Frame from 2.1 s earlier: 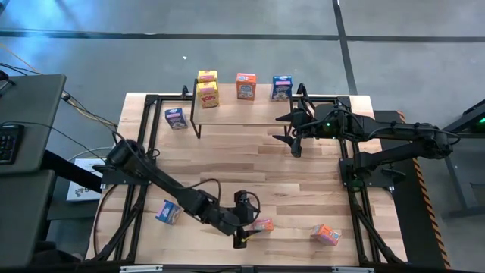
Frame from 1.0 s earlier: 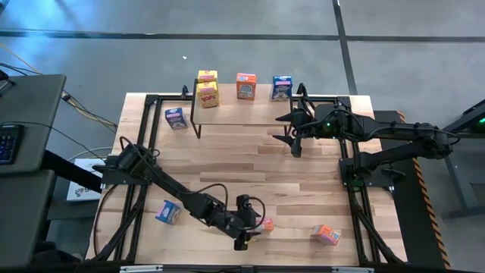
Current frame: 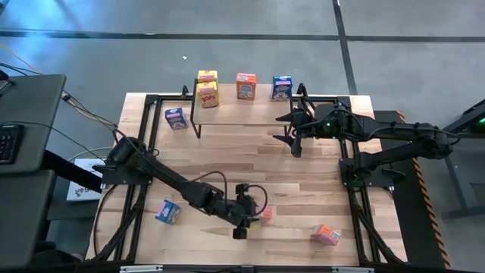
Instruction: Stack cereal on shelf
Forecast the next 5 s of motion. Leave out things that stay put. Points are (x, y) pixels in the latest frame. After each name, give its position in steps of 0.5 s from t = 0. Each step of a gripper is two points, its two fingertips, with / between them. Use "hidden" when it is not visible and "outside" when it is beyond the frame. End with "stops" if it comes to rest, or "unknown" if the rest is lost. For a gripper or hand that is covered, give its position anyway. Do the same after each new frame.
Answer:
orange cereal box: (261, 215) (255, 190) (249, 159) (243, 122) (243, 104) (245, 101) stops
robot's left gripper: (260, 208)/(259, 219) (252, 184)/(252, 194) (246, 152)/(246, 163) (240, 112)/(240, 123) (243, 95)/(243, 105) (246, 92)/(246, 101) (246, 90)/(246, 99) (245, 90)/(245, 99) (245, 88)/(245, 99) (244, 84)/(245, 96) (240, 88)/(240, 101)

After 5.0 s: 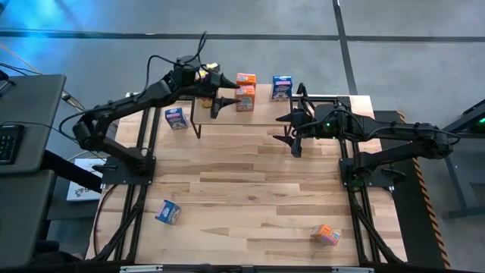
robot's left gripper: (240, 88)/(240, 101) (229, 104)/(228, 117) (214, 113)/(215, 127) (206, 129)/(209, 139) (196, 145)/(202, 153) (183, 164)/(190, 170) (167, 177)/(177, 183) (161, 193)/(171, 200) (158, 200)/(168, 207) (158, 206)/(169, 212) (160, 207)/(171, 213)

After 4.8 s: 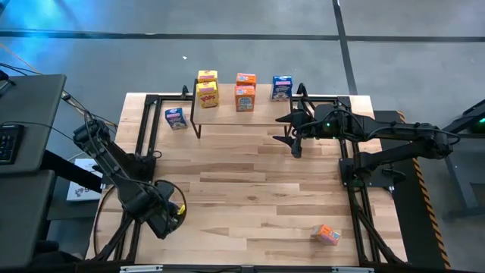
blue cereal box: hidden (170, 212) (171, 212) (171, 212) (181, 200) (191, 188) (206, 182) (225, 177) (240, 173) (247, 170) (249, 167)
robot's left gripper: (159, 207)/(170, 213) (161, 208)/(172, 214) (162, 209)/(172, 214) (165, 209)/(173, 213) (172, 201)/(178, 207) (183, 185)/(189, 192) (201, 178)/(204, 186) (218, 172)/(220, 180) (233, 166)/(233, 175) (238, 162)/(238, 172) (241, 160)/(242, 170)
robot's right gripper: (272, 136)/(275, 121) (272, 136)/(275, 121) (272, 136)/(275, 121) (272, 136)/(275, 121) (272, 139)/(274, 124) (272, 139)/(274, 124) (268, 146)/(268, 132) (256, 163)/(254, 148) (246, 168)/(245, 153) stops

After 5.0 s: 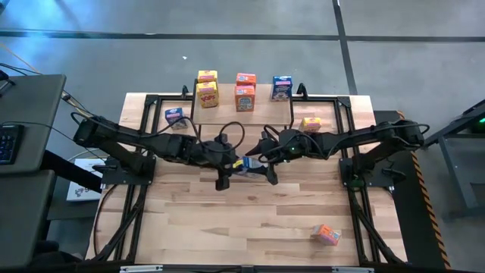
blue cereal box: (249, 167) (249, 166) (249, 167) (246, 174) (247, 180) stops
robot's left gripper: (242, 160)/(242, 169) (243, 160)/(243, 169) (243, 160)/(243, 169) (243, 157)/(244, 171) (239, 159)/(240, 174) (231, 156)/(231, 171) (220, 151)/(221, 167) (217, 147)/(219, 163) stops
robot's right gripper: (247, 170)/(245, 156) (247, 170)/(246, 158) (247, 170)/(246, 158) (247, 169)/(246, 158) (247, 169)/(246, 158) (248, 175)/(246, 162) (247, 179)/(247, 162) (249, 177)/(251, 160) (248, 183)/(251, 166) (248, 186)/(251, 169) (249, 185)/(251, 171)

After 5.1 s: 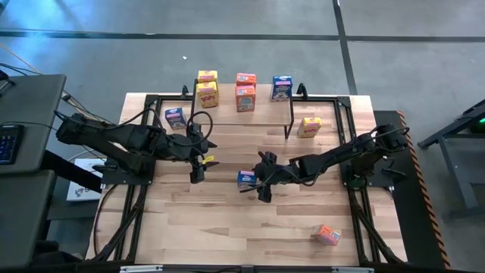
blue cereal box: (247, 180) (247, 180) (247, 180) (249, 172) (257, 152) (269, 131) (278, 111) (280, 106) (282, 102) stops
robot's left gripper: (217, 147)/(219, 162) (217, 147)/(219, 162) (217, 147)/(219, 162) (217, 147)/(219, 162) (217, 147)/(219, 162) (217, 147)/(219, 162) (217, 145)/(219, 161) (214, 126)/(220, 140) (212, 114)/(219, 128) stops
robot's right gripper: (249, 185)/(251, 171) (249, 185)/(251, 173) (249, 184)/(251, 174) (251, 177)/(252, 167) (257, 159)/(257, 148) (273, 133)/(273, 123) (283, 110)/(283, 101) (287, 104)/(288, 94) stops

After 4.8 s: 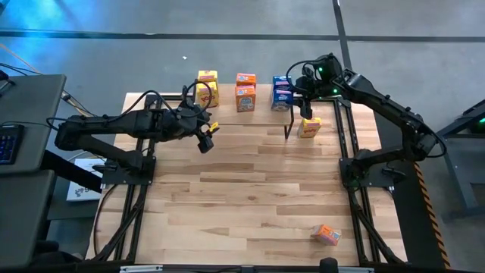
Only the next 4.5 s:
robot's right gripper: (286, 102)/(286, 93) (286, 102)/(286, 93) (285, 102)/(285, 93) (286, 102)/(287, 90) (293, 97)/(295, 85) (299, 107)/(301, 95) (309, 119)/(312, 108) (312, 124)/(316, 113) (313, 126)/(315, 115) (313, 129)/(316, 118)

